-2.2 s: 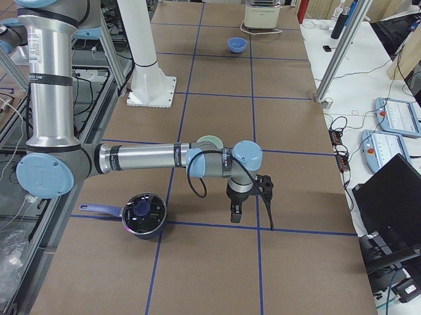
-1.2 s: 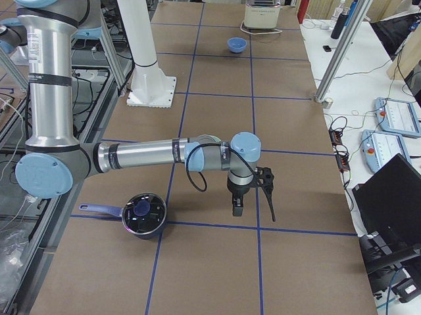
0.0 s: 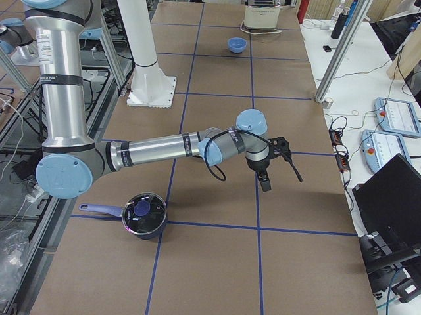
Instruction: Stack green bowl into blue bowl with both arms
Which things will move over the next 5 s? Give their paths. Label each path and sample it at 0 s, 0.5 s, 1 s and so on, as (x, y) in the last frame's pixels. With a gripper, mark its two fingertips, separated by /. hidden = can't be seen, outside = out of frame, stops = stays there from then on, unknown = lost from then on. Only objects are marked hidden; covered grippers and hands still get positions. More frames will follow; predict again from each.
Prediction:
blue bowl: (237, 45) (237, 45) (237, 45) (237, 45) (237, 46) (234, 61) (230, 76) (228, 83) (225, 90) stops
left gripper: outside outside (239, 42)/(239, 39) (240, 42)/(240, 40) (240, 42)/(240, 40) (236, 56)/(236, 55) (233, 71)/(233, 69) (231, 77)/(231, 76) (229, 84)/(229, 83) (231, 72)/(232, 71) (235, 55)/(236, 52)
right gripper: (267, 191)/(266, 185) (266, 187)/(265, 181) (265, 182)/(264, 177) (265, 182)/(264, 176) (264, 182)/(263, 176) (264, 181)/(264, 176) (264, 181)/(264, 176) (264, 181)/(263, 176) (264, 182)/(263, 176) (261, 176)/(260, 171) (257, 169)/(256, 164)

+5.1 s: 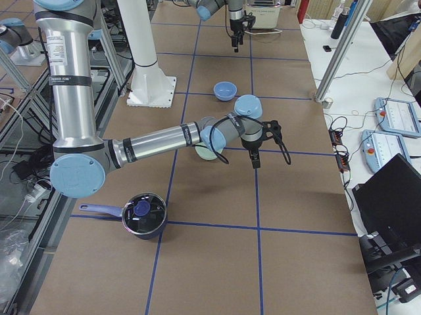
green bowl: (209, 148) (209, 148) (209, 148) (209, 148) (209, 148) (214, 143) (219, 137) (224, 128) (229, 98) (232, 75) (229, 81)
right gripper: (257, 168)/(256, 163) (235, 156)/(235, 151) (223, 154)/(224, 149) (218, 158)/(218, 153) (212, 162)/(212, 156) (215, 157)/(215, 152) (219, 151)/(219, 147) (223, 140)/(223, 138) (227, 108)/(227, 106) (229, 84)/(229, 83) (225, 90)/(226, 88)

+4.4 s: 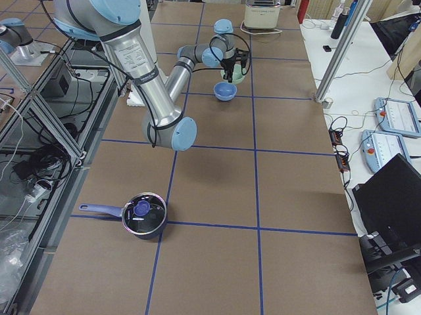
green bowl: (233, 74) (230, 80) (226, 86) (225, 89) (225, 90) hidden hidden hidden hidden (225, 90) (225, 90)
right gripper: (230, 83)/(230, 81) (226, 88)/(227, 87) (223, 94)/(223, 93) (221, 97)/(222, 95) (221, 98)/(223, 94) (232, 106)/(233, 102) (250, 120)/(251, 116) (252, 146)/(253, 141) (234, 188)/(236, 182) (217, 230)/(218, 222) (214, 233)/(216, 226)

